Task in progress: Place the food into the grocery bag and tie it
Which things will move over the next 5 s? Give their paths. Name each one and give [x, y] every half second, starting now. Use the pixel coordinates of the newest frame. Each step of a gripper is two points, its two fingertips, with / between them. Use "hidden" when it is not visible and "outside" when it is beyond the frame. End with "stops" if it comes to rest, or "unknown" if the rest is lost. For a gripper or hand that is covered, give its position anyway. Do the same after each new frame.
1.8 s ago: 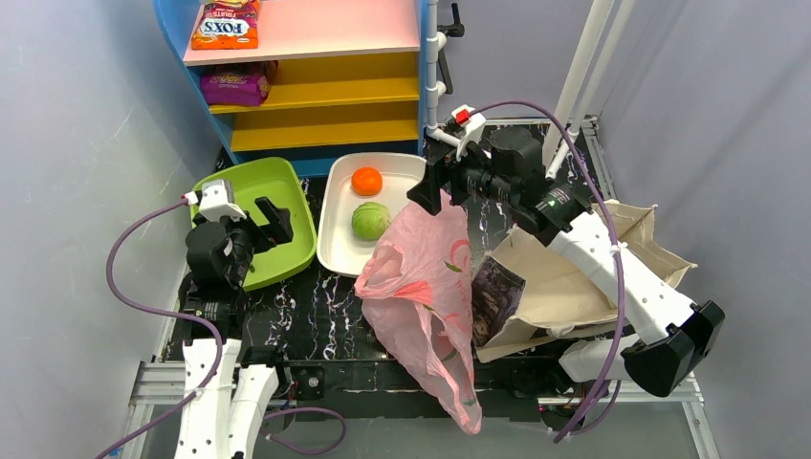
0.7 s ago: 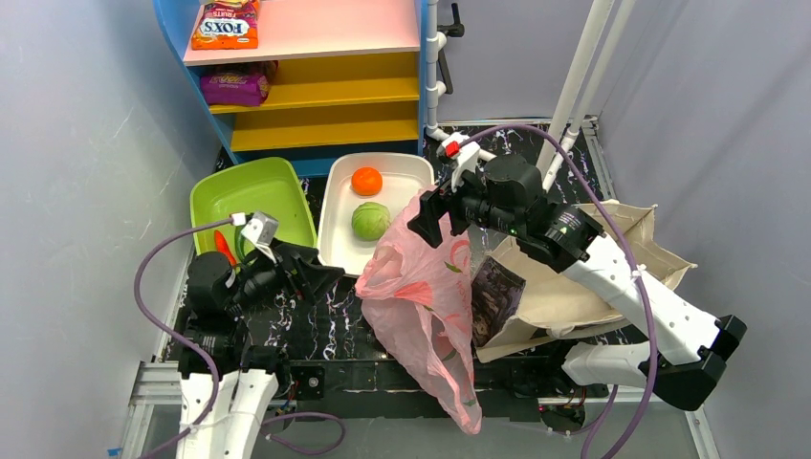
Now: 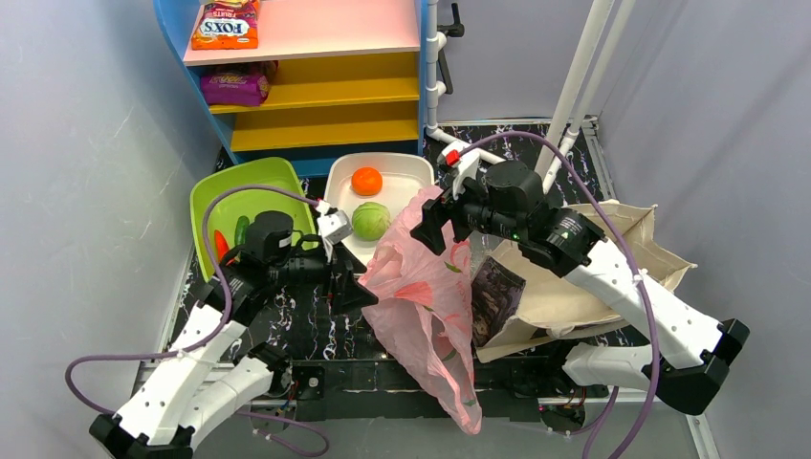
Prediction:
pink plastic bag: [422, 298] [422, 297] [421, 295] [403, 285] [389, 268] [392, 258] [396, 251] [405, 235] [420, 215] [436, 197] [450, 195]
robot's left gripper: [367, 270]/[379, 298] [373, 279]/[386, 305] [378, 292]/[379, 294] [377, 252]/[378, 253] [380, 215]/[381, 216] [385, 191]/[386, 191] [386, 185]/[387, 185] [372, 180]/[396, 187] [346, 179]/[384, 187] [320, 178]/[364, 180] [318, 200]/[357, 196]
robot's right gripper: [411, 231]/[438, 204] [414, 238]/[440, 209] [415, 239]/[440, 210] [414, 247]/[437, 217] [403, 242]/[430, 214] [406, 232]/[440, 215] [419, 232]/[419, 232] [445, 201]/[445, 201] [476, 171]/[476, 171] [485, 143]/[485, 143] [474, 154]/[474, 154]

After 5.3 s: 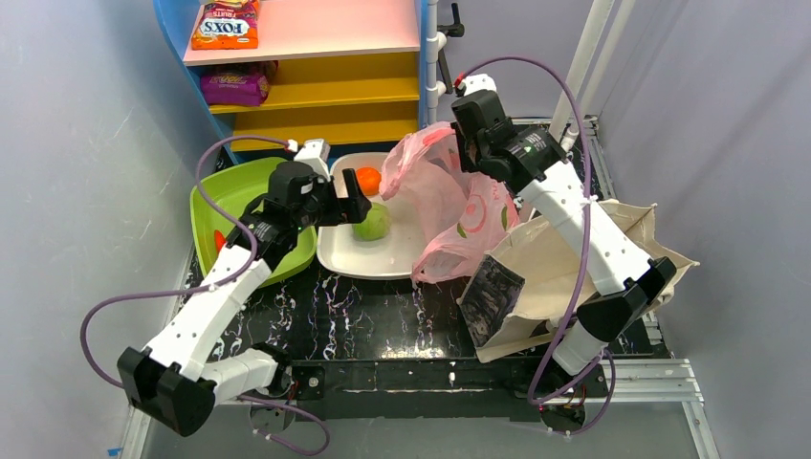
pink plastic bag: [456, 208] [444, 200] [442, 206] [444, 210] [444, 210] [443, 210] [442, 210] [440, 211] [437, 212] [434, 208] [429, 202]
green cabbage: [370, 221] [370, 221] [370, 221] [370, 221] [373, 220] [372, 218] [363, 213] [385, 209] [410, 204] [432, 199] [430, 201]
robot's left gripper: [332, 204]/[369, 202] [344, 207]/[379, 205] [347, 215]/[381, 213] [348, 224]/[382, 221] [357, 221]/[386, 218] [361, 224]/[376, 222] [346, 214]/[363, 212] [353, 223]/[371, 226] [390, 205]/[406, 212] [426, 198]/[440, 205] [420, 199]/[435, 206]
robot's right gripper: [472, 154]/[472, 154] [466, 159]/[466, 159] [461, 165]/[461, 165] [457, 172]/[457, 172] [456, 171]/[456, 171] [456, 172]/[456, 172] [456, 173]/[456, 173] [457, 171]/[457, 171] [453, 174]/[453, 174] [453, 171]/[453, 171] [457, 168]/[457, 168]

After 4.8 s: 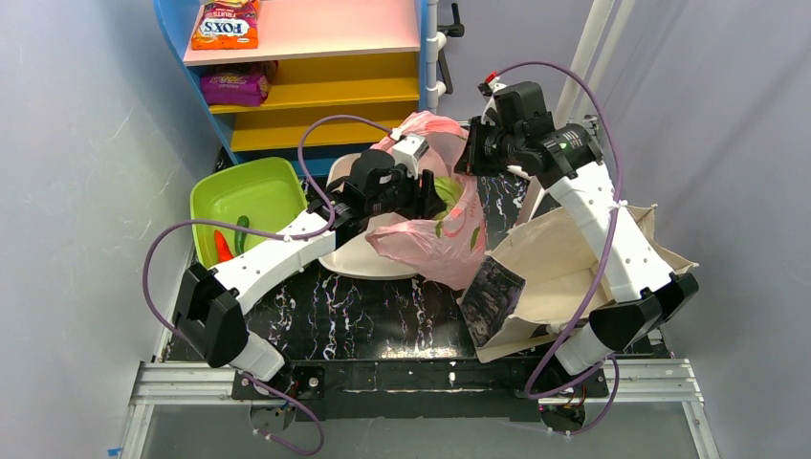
green cabbage: [440, 199] [413, 204] [435, 208] hidden hidden hidden [446, 252] stops
robot's left gripper: [429, 198]/[443, 204] [399, 201]/[415, 207] [431, 209]/[444, 216] [430, 205]/[458, 220] [430, 203]/[458, 218] [408, 201]/[439, 216] [359, 195]/[398, 208] [318, 183]/[358, 186] [329, 188]/[365, 184] [344, 182]/[377, 179] [346, 177]/[378, 175]

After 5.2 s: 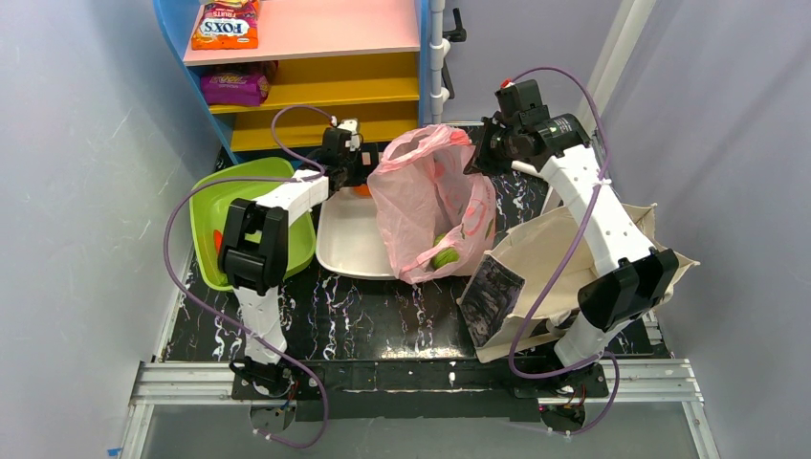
orange fruit: [362, 183] [362, 183] [362, 183] [360, 182] [355, 178] [342, 183] [338, 199] [371, 212] [401, 204] [420, 191] [431, 188]
robot's left gripper: [346, 177]/[378, 176] [346, 179]/[378, 178] [350, 183]/[377, 182] [352, 185]/[378, 183] [345, 181]/[373, 178] [318, 186]/[348, 183] [324, 200]/[353, 209] [372, 210]/[394, 231] [399, 192]/[422, 209] [410, 185]/[434, 198] [419, 184]/[443, 196]

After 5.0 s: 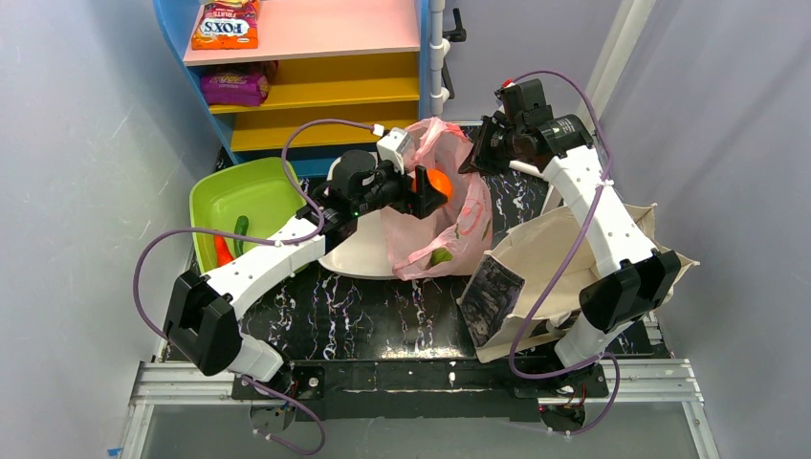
orange fruit: [432, 188] [433, 218] [433, 235] stops
robot's left gripper: [421, 186]/[445, 197] [420, 187]/[449, 201] [408, 190]/[439, 205] [360, 194]/[397, 210] [282, 225]/[325, 222] [238, 228]/[279, 217] [213, 229]/[251, 221] [217, 237]/[250, 229] [228, 232]/[247, 228] [236, 231]/[251, 228] [248, 226]/[256, 224]
robot's right gripper: [461, 170]/[461, 170] [461, 170]/[461, 170] [461, 170]/[461, 170] [459, 172]/[459, 172] [454, 172]/[454, 172] [448, 179]/[448, 179] [445, 183]/[445, 183] stops

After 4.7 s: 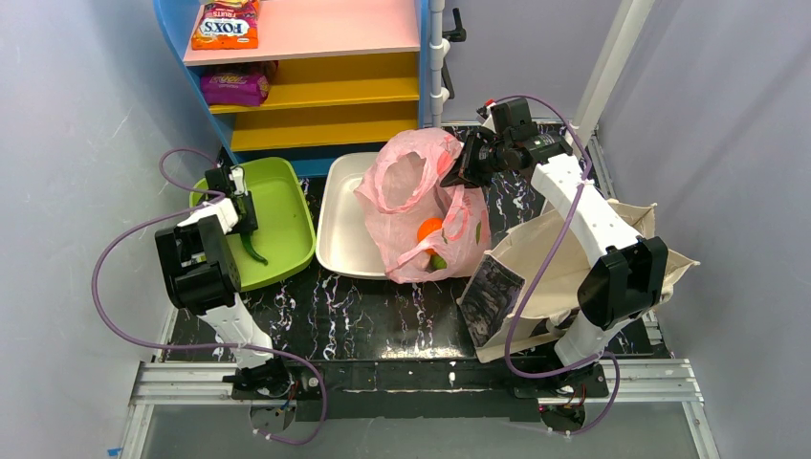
long green chili pepper: [250, 240] [256, 231] [271, 195] [330, 201] [393, 212] [419, 220] [423, 205] [427, 219] [422, 223] stops
robot's left gripper: [239, 231]/[249, 229] [249, 219]/[257, 217] [266, 182]/[271, 177] [310, 163]/[316, 162] [356, 174]/[361, 178] [423, 193]/[425, 200] [437, 207]/[439, 212] [437, 185]/[442, 189] [431, 178]/[451, 194] [427, 176]/[448, 192] [342, 160]/[383, 170]

